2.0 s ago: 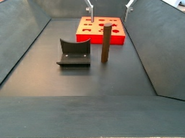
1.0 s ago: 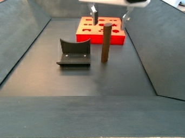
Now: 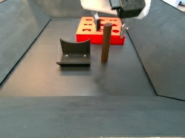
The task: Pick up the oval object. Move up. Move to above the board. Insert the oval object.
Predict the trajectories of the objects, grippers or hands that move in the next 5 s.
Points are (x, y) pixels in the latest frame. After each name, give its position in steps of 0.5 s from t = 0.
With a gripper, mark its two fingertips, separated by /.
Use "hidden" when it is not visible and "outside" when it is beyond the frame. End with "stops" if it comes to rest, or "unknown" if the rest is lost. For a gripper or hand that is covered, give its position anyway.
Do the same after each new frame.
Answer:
brown oval peg: (106, 43) (108, 43) (107, 43) (108, 41) (109, 36) (114, 25) (123, 14) (123, 7) (113, 2) (109, 1) (107, 1)
gripper: (99, 31)/(120, 36) (104, 33)/(114, 36) (105, 33)/(114, 36) (105, 31)/(114, 34) (105, 24)/(115, 26) (110, 13)/(121, 14) outside outside outside outside outside

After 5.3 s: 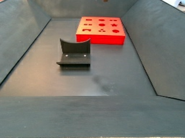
brown oval peg: (106, 1) (106, 4) (105, 5) (104, 6) (101, 7) (99, 8) (99, 8) (99, 8) (98, 8) (99, 8) (99, 9)

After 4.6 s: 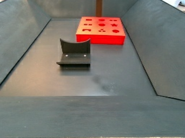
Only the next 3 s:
brown oval peg: (99, 8) (99, 9) (102, 10) (102, 10) (102, 11) (102, 12) (102, 13)
gripper: outside outside outside outside outside/(103, 0) (101, 4)/(103, 6) (102, 7)/(104, 10)

